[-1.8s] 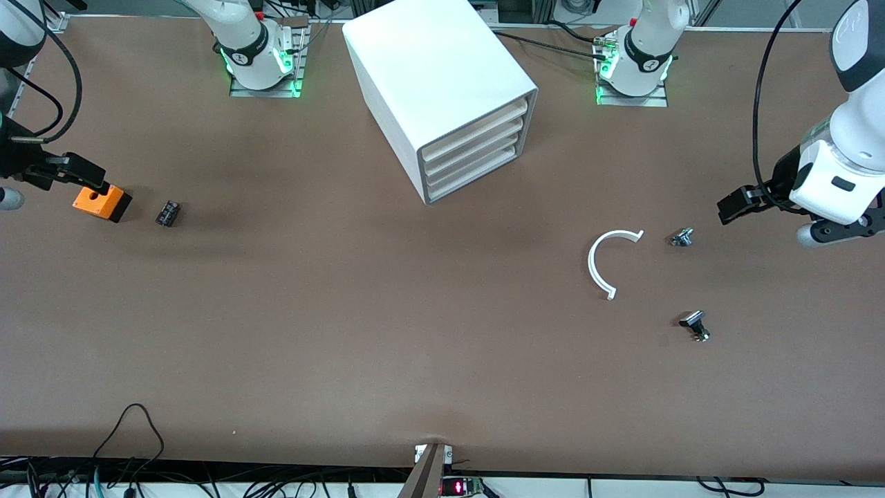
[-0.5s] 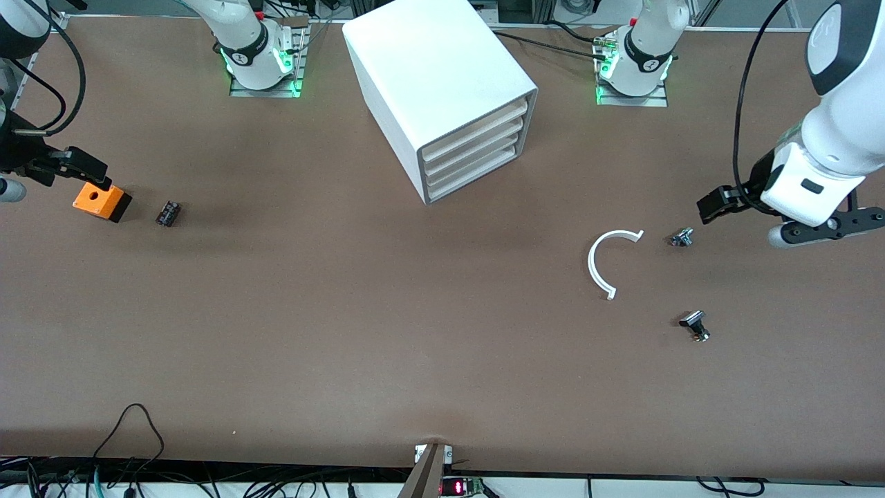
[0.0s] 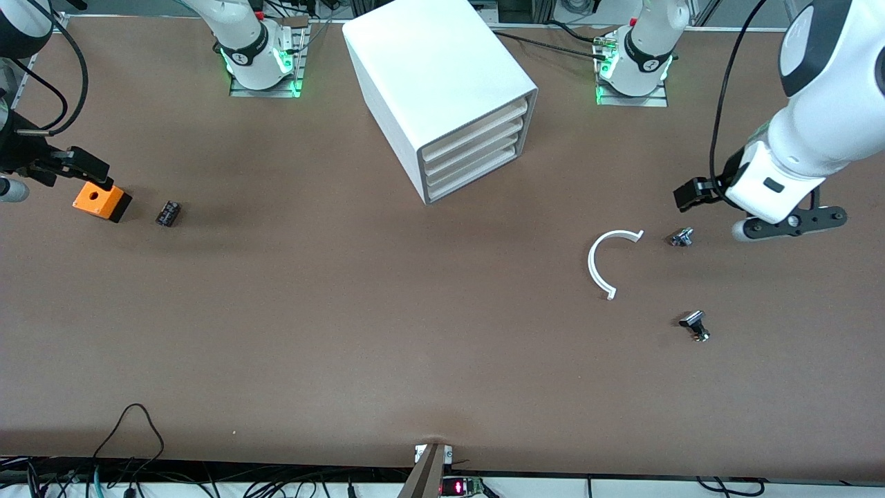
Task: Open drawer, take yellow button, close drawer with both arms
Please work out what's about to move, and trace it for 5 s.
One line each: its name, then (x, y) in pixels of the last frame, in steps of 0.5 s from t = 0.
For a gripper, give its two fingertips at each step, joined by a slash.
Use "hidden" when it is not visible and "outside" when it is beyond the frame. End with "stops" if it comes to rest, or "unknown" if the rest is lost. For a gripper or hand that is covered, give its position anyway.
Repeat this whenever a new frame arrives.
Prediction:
white drawer: (454, 89) (454, 89) (454, 89) (454, 89) (454, 89) (454, 89) (454, 89) (463, 108) (483, 146) stops
yellow push button with dark body: hidden hidden hidden hidden hidden hidden hidden (468, 131) (490, 168) (491, 172) (494, 175)
robot's left gripper: (682, 206)/(735, 198) (639, 199)/(685, 194) (558, 170)/(591, 169) (511, 149)/(538, 152) (496, 132)/(519, 140) (486, 120)/(508, 128) (489, 122)/(497, 125) (498, 136)/(504, 140) (523, 180)/(530, 183) (522, 185)/(535, 191) (568, 220)/(600, 238)
robot's right gripper: (55, 182)/(108, 187) (55, 182)/(108, 187) (61, 183)/(114, 187) (74, 186)/(127, 189) (112, 205)/(164, 203) (153, 219)/(205, 211) (207, 227)/(258, 208) (279, 247)/(323, 211) (348, 239)/(377, 195) (431, 219)/(447, 175) (456, 206)/(465, 164)

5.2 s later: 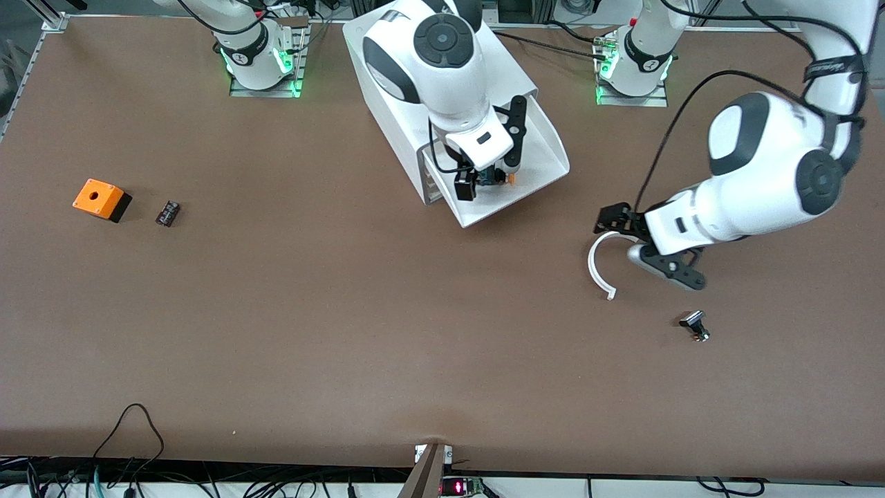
yellow push button with dark body: (495, 176) (495, 176) (495, 176) (495, 176) (494, 176) (483, 179) (400, 210) (318, 241) (255, 256) (221, 246) (212, 243)
robot's left gripper: (597, 230)/(635, 250) (671, 241)/(720, 261) (709, 235)/(762, 247) (745, 203)/(803, 211) (755, 193)/(810, 194) (753, 193)/(808, 191) (748, 194)/(803, 193) (701, 212)/(750, 215) (612, 236)/(656, 232) (560, 240)/(600, 231) (525, 216)/(563, 209)
robot's right gripper: (470, 196)/(476, 155) (478, 197)/(483, 158) (481, 195)/(483, 159) (483, 189)/(484, 164) (480, 188)/(480, 172) (476, 187)/(477, 171) (406, 209)/(415, 192) (298, 249)/(316, 236) (230, 244)/(248, 241) (205, 236)/(222, 236) (202, 230)/(218, 231)

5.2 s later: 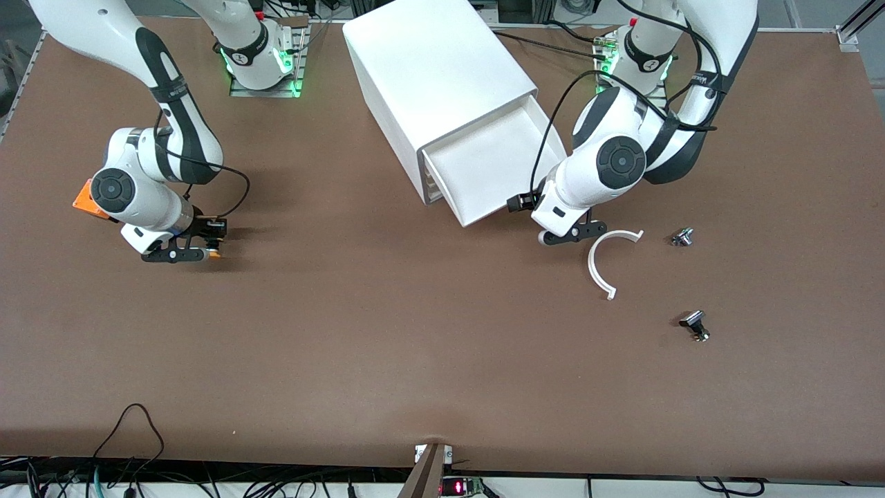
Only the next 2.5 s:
white drawer: (487, 152) (469, 118) (454, 89) stops
robot's left gripper: (515, 206)/(552, 199) (491, 168)/(529, 165) (477, 143)/(514, 143) (530, 216)/(566, 207) (635, 232)/(678, 229) (717, 180)/(772, 181)
robot's right gripper: (203, 234)/(218, 234) (186, 241)/(220, 240) (151, 245)/(194, 244) (145, 245)/(193, 243) (108, 244)/(160, 249) (20, 207)/(71, 220)

